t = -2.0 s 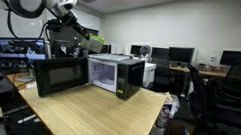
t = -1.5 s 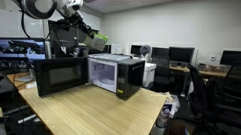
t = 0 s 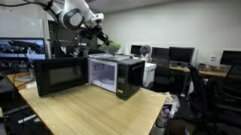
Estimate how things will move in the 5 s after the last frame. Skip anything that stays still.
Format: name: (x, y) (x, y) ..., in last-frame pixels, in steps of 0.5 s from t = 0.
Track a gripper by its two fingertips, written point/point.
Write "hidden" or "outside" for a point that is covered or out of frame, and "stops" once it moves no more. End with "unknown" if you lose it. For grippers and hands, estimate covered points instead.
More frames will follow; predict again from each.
green snack packet: (110, 48) (111, 48) (111, 50) (110, 52) stops
gripper: (108, 45)/(108, 45) (109, 44)/(109, 44) (108, 50)/(106, 49) (105, 54)/(100, 52) (105, 52)/(99, 51) (100, 46)/(93, 45) (93, 43)/(85, 42) (85, 40)/(76, 39) (68, 38)/(58, 37) (55, 43)/(42, 41) (45, 50)/(32, 47)

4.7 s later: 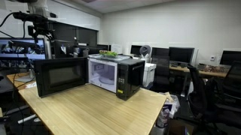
black microwave door: (62, 76) (62, 76) (62, 76) (62, 76) (62, 76) (62, 76) (65, 77) (73, 79) (77, 79) (80, 79) (91, 79)
gripper: (52, 46)/(38, 43) (42, 51)/(31, 49) (31, 56)/(27, 56) (18, 59)/(17, 59) (14, 62)/(14, 61) (46, 66)/(46, 66) (66, 63)/(66, 63) (67, 69)/(66, 69) (66, 66)/(66, 66) (71, 67)/(71, 66) (88, 68)/(88, 68)

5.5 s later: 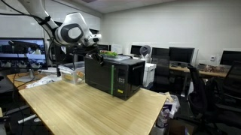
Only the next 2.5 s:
gripper: (102, 66)/(102, 66) (94, 69)/(94, 69) (89, 59)/(89, 59) (85, 52)/(84, 52) (83, 51)/(77, 50) (81, 49)/(71, 47)

